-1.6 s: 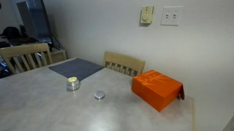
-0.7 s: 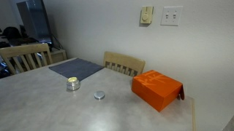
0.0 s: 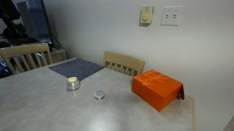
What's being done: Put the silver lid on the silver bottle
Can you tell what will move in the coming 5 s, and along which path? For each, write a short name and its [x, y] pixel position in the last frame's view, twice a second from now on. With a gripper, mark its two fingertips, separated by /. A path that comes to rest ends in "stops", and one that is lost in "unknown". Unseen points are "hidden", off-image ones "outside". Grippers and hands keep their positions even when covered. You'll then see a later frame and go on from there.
gripper: [22, 30]/[14, 28] [49, 46]/[40, 39] [59, 43]/[51, 37] [80, 67]/[73, 58] [85, 72]/[79, 63] [94, 81]/[91, 75] [99, 83]/[94, 77] [102, 88]/[96, 82] [102, 93]/[93, 86] [100, 98]/[91, 91] [103, 98]/[93, 93]

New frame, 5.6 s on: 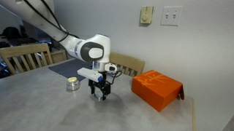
gripper: [104, 100]/[93, 94] [103, 98]/[93, 93] [103, 94]/[93, 89] [104, 95]/[96, 90] [105, 97]/[98, 91] [106, 96]/[98, 90] stops

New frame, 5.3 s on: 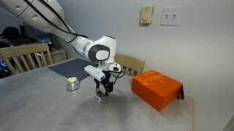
gripper: [106, 96]/[98, 89] [106, 96]/[98, 89] [106, 96]/[98, 89] [106, 96]/[98, 89] [106, 96]/[98, 89] [105, 97]/[99, 90] [103, 98]/[99, 90] [103, 98]/[99, 90] [103, 98]/[99, 90] [103, 98]/[98, 90] [101, 98]/[98, 90]

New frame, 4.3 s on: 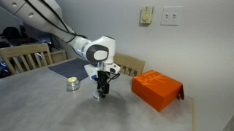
silver lid: [98, 95] [98, 95] [98, 95] [98, 95] [98, 94] [98, 94] [98, 94] [97, 94] [96, 92] [96, 89] [95, 87]
gripper: [103, 98]/[99, 90] [102, 98]/[98, 90] [100, 98]/[98, 90] [100, 98]/[98, 90] [101, 98]/[98, 90] [102, 97]/[99, 89] [100, 97]/[94, 91] [103, 99]/[92, 94] [100, 95]/[88, 91] [98, 87]/[90, 84] [95, 85]/[89, 83]

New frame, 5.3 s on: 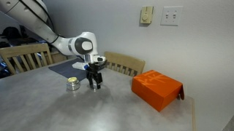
silver lid: [95, 87] [95, 87] [95, 88] [95, 88] [95, 87] [95, 87] [95, 87] [93, 85] [89, 80] [82, 72] [76, 73]
gripper: [98, 88]/[91, 85] [100, 90]/[91, 87] [98, 91]/[89, 88] [99, 91]/[88, 88] [99, 91]/[88, 88] [98, 90]/[90, 88] [97, 90]/[91, 87] [95, 88]/[91, 87] [91, 82]/[87, 82] [84, 72]/[78, 72] [75, 75]/[69, 74]

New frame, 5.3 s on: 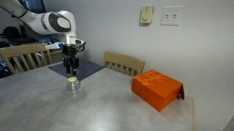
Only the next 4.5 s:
silver lid: [73, 73] [72, 74] [72, 77] [70, 78] [71, 77] [73, 77] [74, 78] [73, 74] [71, 74] [73, 77]
gripper: [75, 75]/[69, 74] [75, 76]/[69, 75] [74, 79]/[67, 77] [72, 80]/[64, 78] [74, 79]/[67, 77] [76, 79]/[69, 78] [77, 79]/[70, 77] [75, 76]/[69, 74] [73, 75]/[68, 73] [75, 80]/[69, 78]

